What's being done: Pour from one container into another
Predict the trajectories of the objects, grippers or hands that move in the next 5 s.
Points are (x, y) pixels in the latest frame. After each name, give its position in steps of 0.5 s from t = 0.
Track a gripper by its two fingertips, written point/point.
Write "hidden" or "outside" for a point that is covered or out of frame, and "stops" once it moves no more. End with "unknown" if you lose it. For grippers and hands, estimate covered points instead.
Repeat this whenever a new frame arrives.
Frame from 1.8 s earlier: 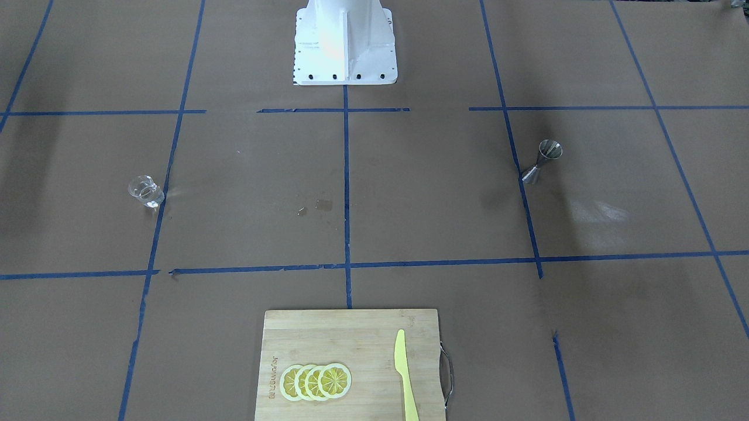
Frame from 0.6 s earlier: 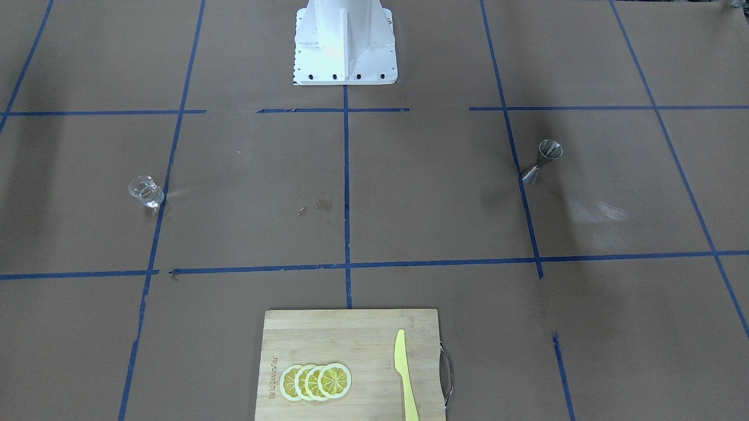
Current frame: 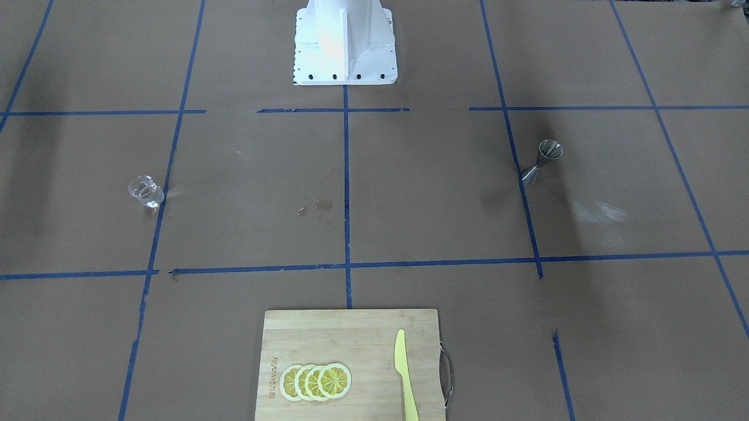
robot's left gripper: outside outside (713, 157)/(662, 132) (645, 152)/(594, 138) (627, 152)/(579, 149) (621, 150)/(575, 151) (585, 154)/(543, 153) (570, 154)/(529, 151) (562, 155)/(522, 153) (552, 161)/(514, 159) (553, 163)/(515, 160)

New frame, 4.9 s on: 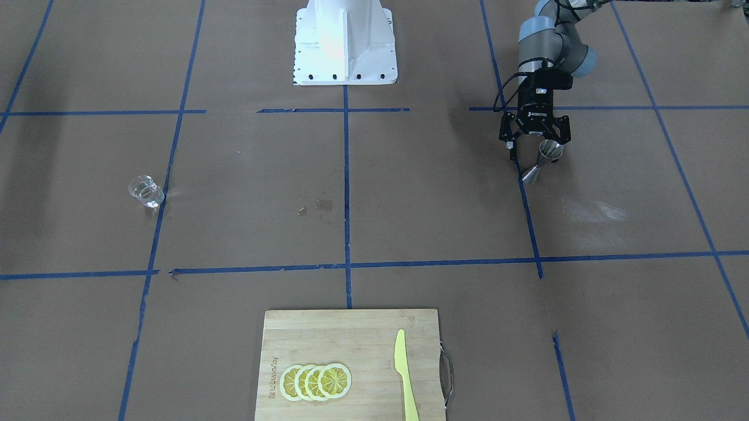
steel jigger: (542, 161) (542, 161) (542, 161) (542, 161) (542, 161) (542, 161) (542, 161) (542, 160) (521, 153) (478, 141) (435, 129)
robot's left gripper: (553, 163)/(514, 160) (554, 163)/(516, 161) (553, 164)/(515, 161) (553, 167)/(517, 165) (556, 172)/(523, 170) (549, 175)/(529, 174) (548, 176)/(530, 175) (543, 175)/(534, 175) (540, 170)/(531, 169) (500, 156)/(491, 154) (436, 147)/(427, 143)

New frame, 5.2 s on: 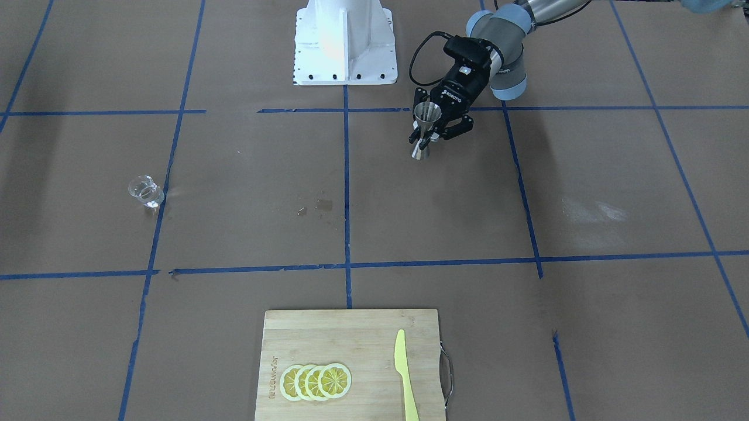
steel jigger: (424, 129) (382, 132) (342, 134) (343, 134) (344, 133) (345, 132) (349, 136) (352, 138) (355, 140) stops
robot's left gripper: (419, 148)/(411, 142) (377, 158)/(372, 151) (335, 152)/(332, 143) (330, 147)/(328, 137) (334, 148)/(331, 138) (338, 150)/(335, 140) (344, 154)/(341, 145) (348, 157)/(345, 148) (350, 158)/(347, 149) stops
robot's right gripper: outside outside outside outside outside (64, 122)/(18, 123) (118, 147)/(72, 144) (147, 165)/(103, 163) (146, 172)/(101, 171) (161, 179)/(117, 178) (161, 185)/(117, 183)

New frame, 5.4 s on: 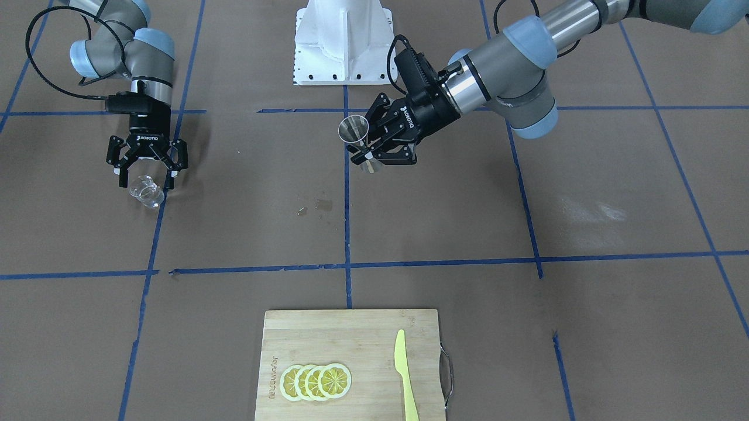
small clear glass cup: (146, 192) (146, 192) (146, 192) (147, 192) (154, 194) (166, 194) (180, 193) (203, 191) (229, 173) (253, 140) (266, 137)
robot's right gripper: (169, 190)/(126, 188) (162, 195)/(130, 193) (158, 197)/(131, 195) (156, 197)/(133, 196) (165, 200)/(141, 199) (173, 194)/(147, 195) (182, 195)/(153, 197) (234, 192)/(205, 197) (266, 160)/(235, 165) (283, 138)/(251, 143) (300, 136)/(268, 139)

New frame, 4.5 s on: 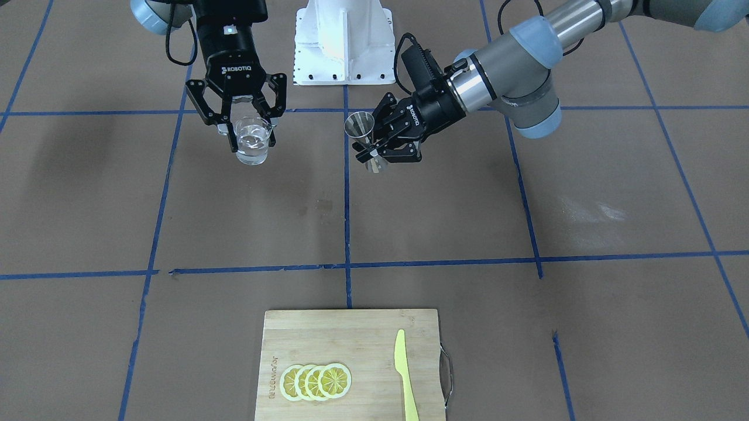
small clear glass cup: (252, 140) (265, 138) (279, 135) (295, 132) (304, 129) (310, 126) (312, 125) (313, 123) (316, 120) stops
robot's right gripper: (281, 139)/(248, 143) (299, 136)/(267, 139) (306, 138)/(275, 140) (315, 137)/(286, 138) (326, 132)/(298, 132) (327, 132)/(299, 131) (327, 130)/(300, 130) (329, 128)/(302, 127) (335, 122)/(309, 120) stops

